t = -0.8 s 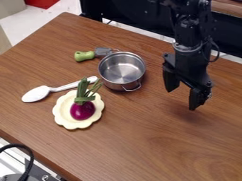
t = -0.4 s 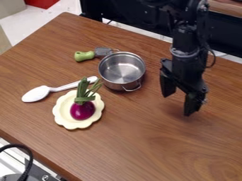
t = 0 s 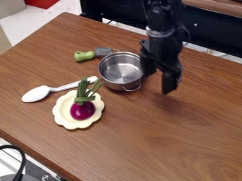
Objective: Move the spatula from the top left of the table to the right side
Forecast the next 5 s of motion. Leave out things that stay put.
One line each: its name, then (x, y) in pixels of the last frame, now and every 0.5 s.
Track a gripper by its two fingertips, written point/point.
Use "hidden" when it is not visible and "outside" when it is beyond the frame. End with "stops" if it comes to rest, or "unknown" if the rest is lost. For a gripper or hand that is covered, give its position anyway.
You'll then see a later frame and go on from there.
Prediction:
green-handled spatula: (93, 54) (93, 54) (93, 54) (93, 54) (93, 54) (93, 54) (93, 54) (93, 54) (92, 52) (98, 43) (109, 29)
black robot gripper: (148, 75)/(168, 93) (123, 47)/(137, 61) (104, 31)/(113, 44) (91, 33)/(98, 46) (81, 38)/(86, 51) (80, 49)/(84, 62) (80, 52)/(84, 66) (83, 54)/(87, 63) (84, 53)/(88, 60) (90, 45)/(96, 51) (101, 33)/(108, 38)

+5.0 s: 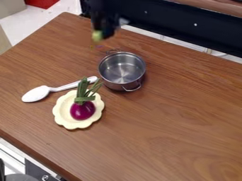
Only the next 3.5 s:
green-handled spatula: (109, 29) (144, 46) (174, 66) (196, 91) (218, 116) (218, 118) stops
black robot gripper: (101, 33)/(108, 38) (134, 50)/(142, 55) (163, 70)/(171, 76) (184, 96)/(193, 102) (205, 121)/(214, 128) (200, 114)/(217, 132) (194, 95)/(213, 116) (167, 75)/(185, 94)

